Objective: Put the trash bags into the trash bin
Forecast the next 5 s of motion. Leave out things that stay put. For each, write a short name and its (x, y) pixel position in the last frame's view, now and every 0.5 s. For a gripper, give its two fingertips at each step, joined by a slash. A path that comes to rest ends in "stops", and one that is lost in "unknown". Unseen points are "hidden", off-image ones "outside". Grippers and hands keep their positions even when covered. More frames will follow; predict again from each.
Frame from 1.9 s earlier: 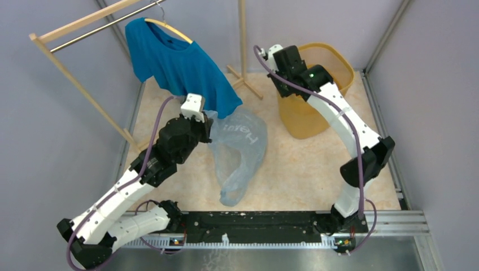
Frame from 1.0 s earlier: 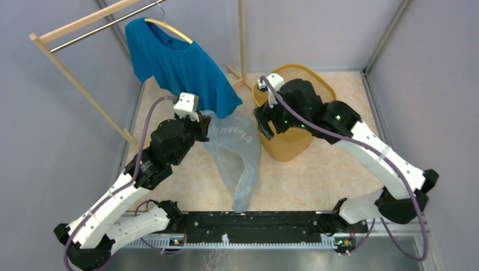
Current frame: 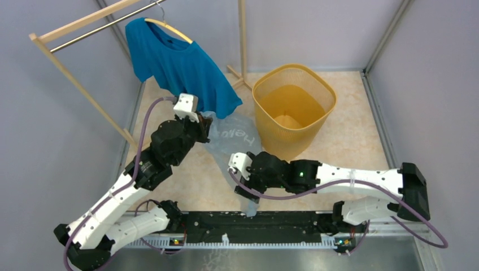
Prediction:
translucent blue trash bag: (238, 151) (239, 153) (243, 155) (247, 159) (244, 160) (244, 159) (244, 158) (244, 155) (244, 154) (250, 132) (281, 93)
robot's left gripper: (211, 118)/(211, 118) (211, 116)/(211, 116) (216, 115)/(216, 115) (240, 137)/(240, 137) (235, 143)/(235, 143) (232, 140)/(232, 140) (232, 136)/(232, 136) (235, 132)/(235, 132) (232, 131)/(237, 132) (184, 105)/(206, 112) (173, 105)/(197, 108)
robot's right gripper: (242, 193)/(248, 171) (250, 176)/(263, 155) (253, 173)/(264, 165) (242, 148)/(242, 148) (235, 146)/(240, 143) (237, 163)/(254, 147) (234, 160)/(250, 144) (233, 156)/(251, 140) (242, 148)/(242, 147) (242, 118)/(242, 118) (306, 76)/(306, 76)

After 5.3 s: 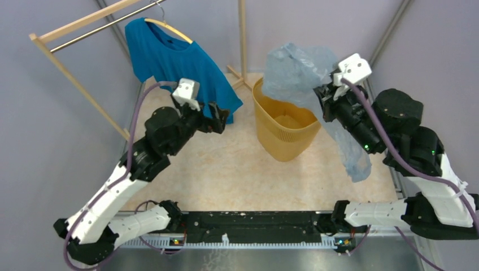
translucent blue trash bag: (316, 97) (297, 88) (290, 94) (287, 103) (273, 107) (269, 110) (271, 111) (273, 112) (278, 107) (281, 106) (276, 114)
yellow trash bin: (290, 116) (290, 116) (290, 116) (290, 114) (280, 113) (274, 112) (272, 112) (273, 112) (274, 112) (275, 112) (270, 118)
robot's left gripper: (205, 103)/(228, 109) (242, 91)/(263, 100) (248, 91)/(268, 100) (245, 103)/(265, 111) (225, 103)/(247, 111) (220, 89)/(244, 95) (236, 70)/(260, 73) (247, 70)/(247, 70) (244, 79)/(244, 79) (246, 86)/(246, 86) (243, 95)/(243, 95)
robot's right gripper: (313, 85)/(314, 85) (296, 72)/(296, 72) (287, 86)/(287, 86) (267, 107)/(267, 107) (242, 106)/(243, 106) (248, 100)/(248, 100) (250, 104)/(250, 104) (253, 109)/(266, 104) (287, 76)/(308, 74) (299, 75)/(311, 82) (295, 94)/(301, 103)

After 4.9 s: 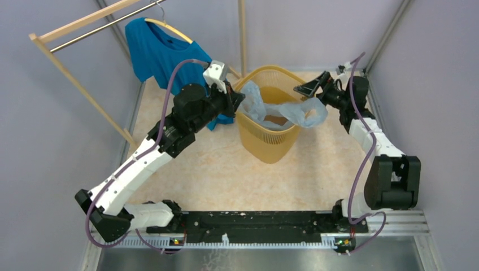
translucent blue trash bag: (279, 110) (269, 126) (259, 142) (257, 150) (257, 152) (252, 136) (254, 131) (255, 130) (255, 130) (255, 129) (256, 123)
yellow trash bin: (272, 113) (265, 131) (258, 149) (256, 153) (256, 153) (256, 140) (259, 135) stops
robot's left gripper: (244, 95)/(244, 95) (236, 93)/(236, 93) (227, 101)/(227, 101) (232, 116)/(232, 116) (238, 118)/(238, 118) (242, 108)/(242, 108) (245, 101)/(245, 101) (236, 103)/(236, 103) (236, 103)/(236, 103) (230, 103)/(230, 103) (209, 107)/(223, 108)
robot's right gripper: (294, 89)/(301, 98) (285, 116)/(290, 126) (300, 108)/(320, 106) (276, 113)/(289, 105) (269, 111)/(276, 105) (282, 108)/(283, 108) (294, 109)/(295, 109) (273, 101)/(292, 92) (259, 123)/(286, 113) (280, 118)/(292, 115) (286, 100)/(286, 100)

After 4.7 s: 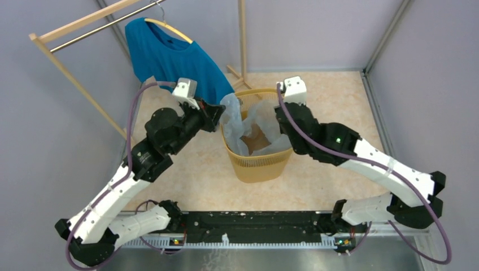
robot's left gripper: (224, 106)/(224, 106) (205, 100)/(227, 100) (226, 105)/(243, 104) (224, 102)/(241, 101) (233, 96)/(235, 96) (205, 118)/(205, 118) (198, 138)/(198, 138) (196, 144)/(196, 144) (196, 146)/(213, 144) (213, 136)/(229, 135) (217, 131)/(217, 131)
robot's right gripper: (286, 110)/(286, 110) (279, 100)/(279, 99) (273, 103)/(274, 102) (273, 103)/(273, 103) (272, 104)/(272, 104) (297, 110)/(298, 110) (309, 131)/(312, 131) (291, 141)/(311, 141) (291, 142)/(292, 142) (289, 142)/(290, 142) (290, 145)/(290, 145)

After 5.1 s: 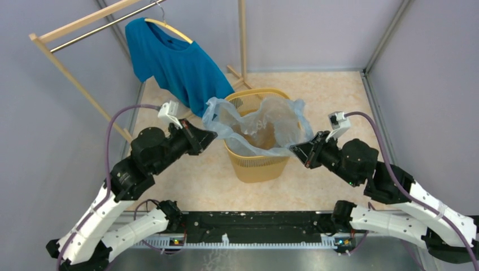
robot's left gripper: (216, 133)/(216, 133) (215, 157)/(215, 157) (215, 160)/(215, 160) (209, 154)/(220, 154) (179, 114)/(201, 124) (213, 107)/(235, 120) (213, 112)/(232, 128) (208, 114)/(223, 125) (217, 108)/(222, 110) (216, 103)/(216, 103) (208, 96)/(209, 96)
robot's right gripper: (291, 146)/(291, 145) (298, 148)/(299, 147) (301, 146)/(306, 145) (296, 148)/(313, 143) (299, 127)/(325, 116) (276, 110)/(301, 98) (289, 99)/(302, 93) (292, 96)/(296, 94) (297, 94)/(297, 94) (297, 88)/(297, 88) (293, 90)/(293, 90)

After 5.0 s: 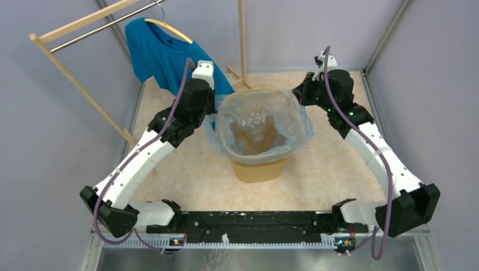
robot's left gripper: (209, 97)/(209, 97) (211, 103)/(211, 103) (206, 111)/(214, 112) (191, 122)/(209, 122) (209, 142)/(216, 142) (224, 156)/(225, 156) (223, 156)/(226, 156) (220, 156)/(224, 155) stops
robot's right gripper: (294, 90)/(294, 90) (292, 94)/(292, 94) (290, 102)/(292, 102) (298, 108)/(313, 107) (302, 127)/(306, 127) (294, 138)/(294, 138) (291, 142)/(292, 142) (311, 107)/(331, 107) (243, 114)/(263, 102) (247, 133)/(256, 127) (232, 124)/(251, 114)

